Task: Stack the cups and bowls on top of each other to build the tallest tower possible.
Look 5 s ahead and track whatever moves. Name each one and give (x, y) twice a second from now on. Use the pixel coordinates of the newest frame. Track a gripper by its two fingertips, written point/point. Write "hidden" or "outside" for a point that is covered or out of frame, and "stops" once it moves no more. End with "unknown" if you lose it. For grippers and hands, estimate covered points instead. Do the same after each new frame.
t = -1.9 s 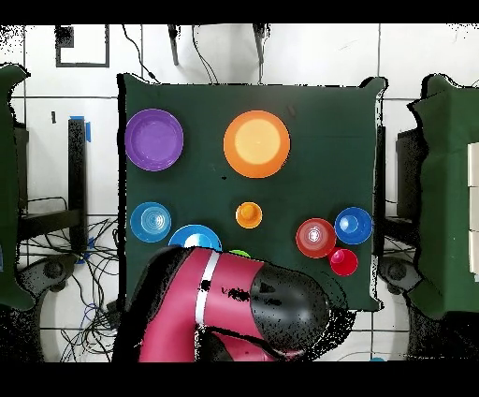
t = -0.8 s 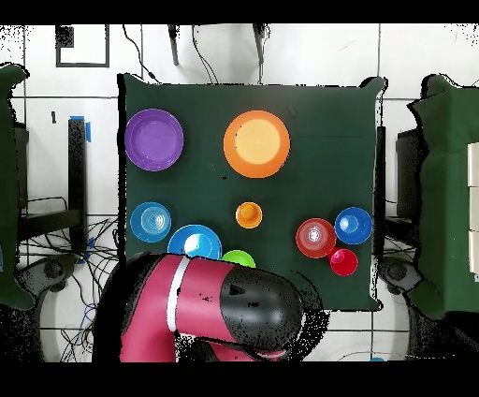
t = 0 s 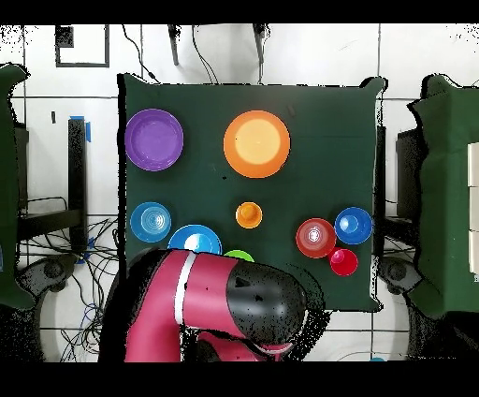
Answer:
gripper: (207, 297)/(220, 298) (207, 296)/(220, 297) (206, 294)/(219, 295) (207, 283)/(220, 284) (207, 280)/(220, 280) (208, 278)/(220, 279) (210, 283)/(223, 284) (215, 291)/(228, 293) (217, 282)/(231, 285) (212, 279)/(226, 281) (207, 293)/(221, 295)

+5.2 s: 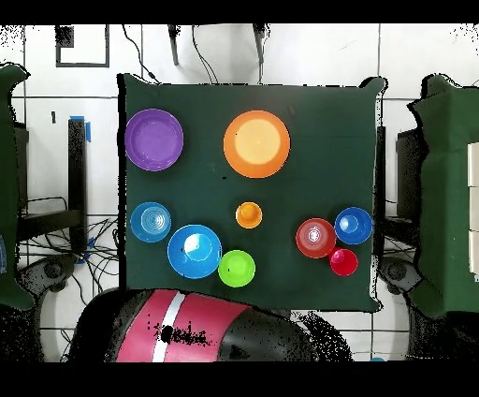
gripper: (208, 296)/(221, 298) (208, 295)/(221, 297) (207, 293)/(221, 295) (208, 278)/(222, 279) (210, 264)/(224, 266) (214, 252)/(227, 254) (214, 242)/(227, 244) (214, 244)/(227, 245) (214, 245)/(221, 246) (215, 246)/(216, 246) (215, 246)/(216, 246)

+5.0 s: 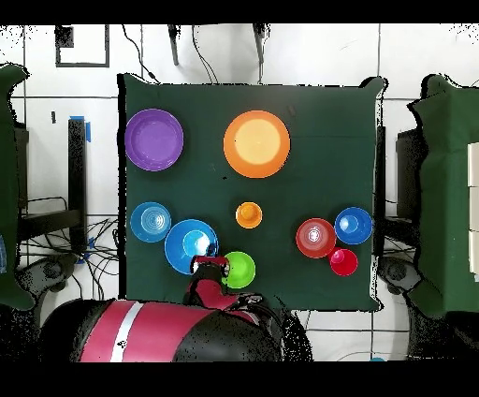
large blue bowl: (192, 246) (198, 238) (207, 237) stops
gripper: (215, 246)/(216, 246) (221, 232)/(221, 232) (228, 226)/(228, 226) (227, 223)/(227, 223) (220, 219)/(220, 219) (205, 230)/(205, 230) (206, 232)/(206, 232) (210, 235)/(210, 235) (218, 249)/(218, 249) (221, 257)/(221, 257) (222, 262)/(222, 262)

